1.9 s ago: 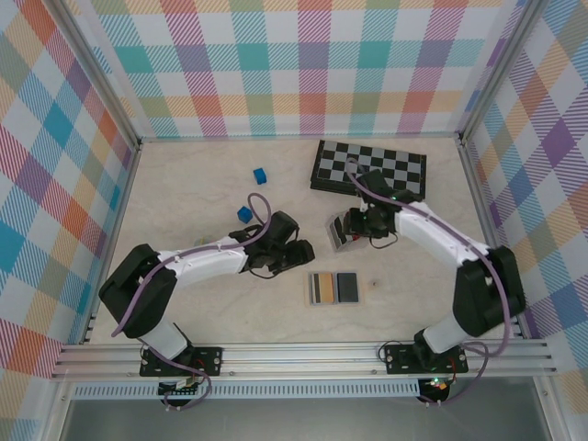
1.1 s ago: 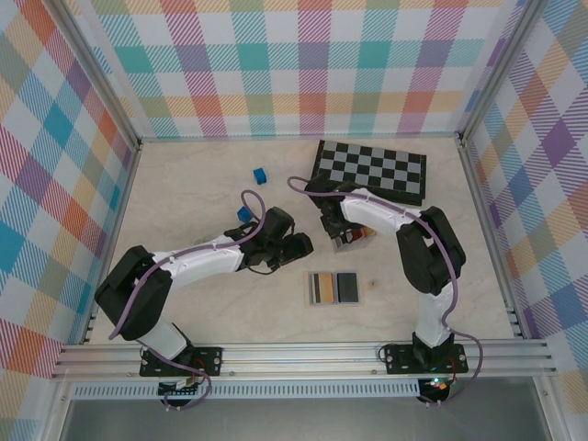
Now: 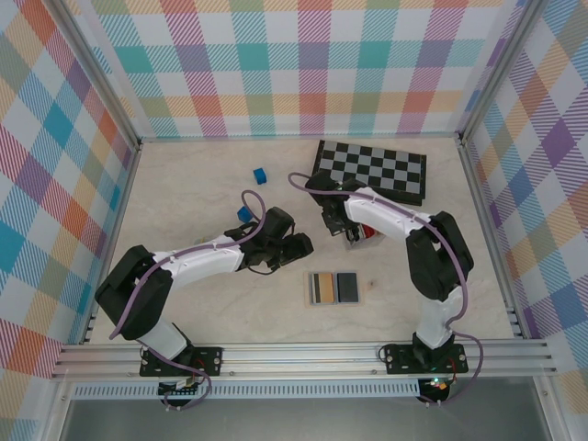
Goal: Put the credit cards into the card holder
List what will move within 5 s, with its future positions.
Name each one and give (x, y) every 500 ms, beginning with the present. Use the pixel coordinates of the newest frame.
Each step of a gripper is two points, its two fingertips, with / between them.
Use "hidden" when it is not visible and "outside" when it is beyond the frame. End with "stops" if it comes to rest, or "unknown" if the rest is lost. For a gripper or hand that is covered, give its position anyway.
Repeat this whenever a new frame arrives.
black credit card: (353, 232) (357, 244) (365, 285) (358, 283) (349, 278) (342, 277) (338, 281) (334, 285) stops
robot's left gripper: (288, 258)/(307, 249) (291, 261)/(310, 252) (299, 279)/(317, 272) (300, 284)/(317, 278) (300, 284)/(317, 278) (297, 282)/(314, 276) (291, 278)/(310, 272) (300, 286)/(313, 283) stops
robot's right gripper: (347, 222)/(348, 221) (358, 233)/(358, 233) (367, 276)/(367, 276) (360, 275)/(360, 275) (352, 273)/(352, 273) (337, 270)/(337, 270) (340, 274)/(340, 274) (340, 281)/(340, 281) stops

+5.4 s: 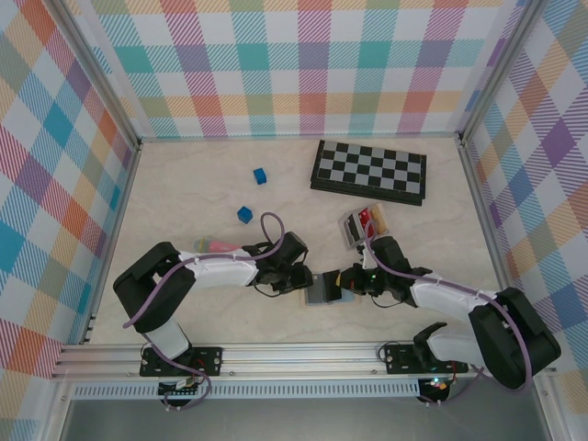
clear plastic box of cards: (363, 226) (363, 226) (363, 226) (363, 226) (363, 226) (363, 226) (363, 226) (363, 226) (366, 227) (366, 227) (351, 230)
gold credit card: (378, 219) (378, 219) (378, 219) (378, 219) (378, 219) (378, 219) (378, 219) (378, 219) (379, 221) (379, 221) (364, 223)
robot's left gripper: (300, 286)/(309, 284) (300, 286)/(309, 284) (301, 286)/(310, 284) (301, 286)/(310, 283) (305, 288)/(313, 285) (306, 288)/(313, 285) (305, 287)/(314, 285) (304, 253)/(320, 248) (331, 236)/(347, 229) (336, 237)/(350, 231) (323, 238)/(334, 234)
robot's right gripper: (337, 283)/(337, 283) (335, 284)/(335, 284) (329, 285)/(329, 285) (322, 281)/(326, 283) (324, 286)/(326, 287) (335, 286)/(343, 288) (350, 269)/(364, 270) (369, 216)/(384, 215) (377, 211)/(393, 209) (375, 211)/(392, 210) (367, 216)/(384, 214)

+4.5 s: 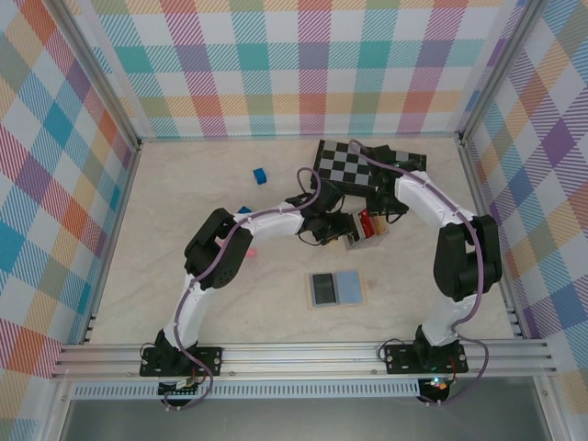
clear plastic box of cards: (366, 227) (351, 230) (345, 231) stops
gold credit card: (379, 221) (364, 223) (358, 224) stops
robot's left gripper: (336, 237)/(350, 231) (323, 238)/(333, 234) stops
robot's right gripper: (375, 211)/(392, 210) (366, 216)/(384, 214) (356, 219)/(374, 216) (356, 224)/(374, 220) (361, 218)/(373, 214) (363, 218)/(370, 216) (353, 221)/(368, 218) (357, 221)/(371, 218) (357, 220)/(367, 217) (359, 218)/(366, 216) (361, 215)/(364, 214)

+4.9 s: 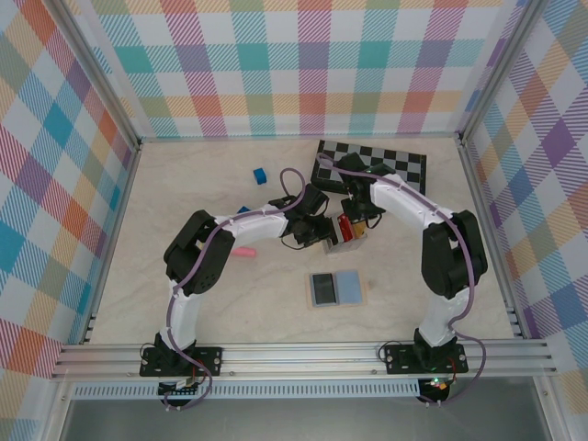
gold credit card: (357, 223) (359, 219) (355, 218) (346, 222) (344, 223) (330, 239) (329, 263) (331, 285) (333, 288) (335, 287) (339, 286)
robot's left gripper: (318, 239)/(329, 235) (315, 241)/(328, 236) (313, 233)/(330, 224) (334, 225)/(342, 217) (334, 224)/(334, 224) (326, 232)/(326, 232) (326, 272)/(326, 272) (325, 282)/(325, 282) (327, 286)/(327, 286) stops
robot's right gripper: (360, 217)/(364, 215) (358, 211)/(358, 211) (358, 219)/(358, 219) (347, 222)/(347, 222) (347, 224)/(348, 225) (351, 229)/(359, 237) (348, 276)/(352, 278) (355, 282)/(361, 284) stops

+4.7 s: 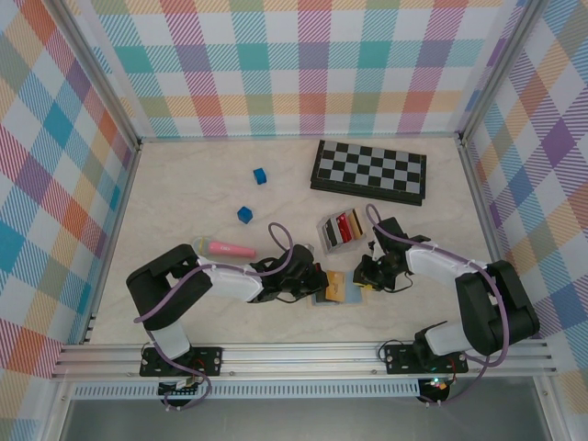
gold credit card: (335, 286) (342, 287) (348, 288) (352, 289) (352, 289) (353, 289) hidden hidden hidden hidden hidden
robot's left gripper: (327, 283)/(327, 283) (333, 283)/(333, 283) (337, 286)/(341, 285) (336, 286)/(347, 282) (309, 277)/(330, 272) (307, 284)/(327, 279) (318, 279)/(323, 278) (343, 270)/(346, 269) (348, 279)/(357, 278) (347, 280)/(356, 278) (332, 277)/(346, 277)
robot's right gripper: (355, 283)/(361, 285) (355, 282)/(360, 285) (355, 282)/(361, 285) (363, 283)/(372, 288) (371, 276)/(389, 283) (368, 282)/(378, 286) (369, 285)/(372, 286) (359, 280)/(364, 282) (370, 283)/(378, 286) (370, 285)/(373, 286) (371, 284)/(371, 284)

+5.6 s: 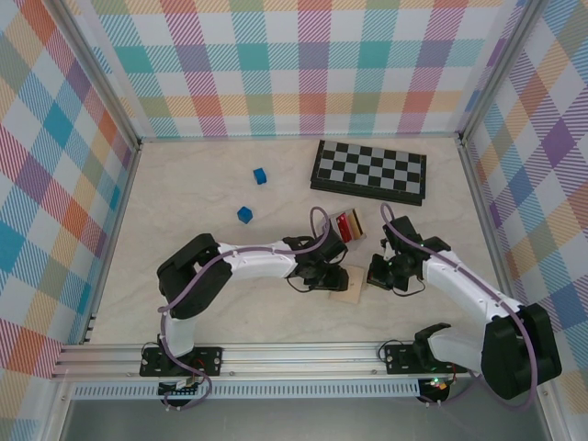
robot's right gripper: (370, 282)/(370, 282) (358, 280)/(358, 280) (356, 280)/(356, 280) (353, 281)/(353, 281) (355, 282)/(355, 282) (353, 283)/(353, 283) (356, 280)/(356, 280) (355, 281)/(355, 281) (356, 283)/(356, 283) (354, 282)/(354, 282) (359, 257)/(366, 260)

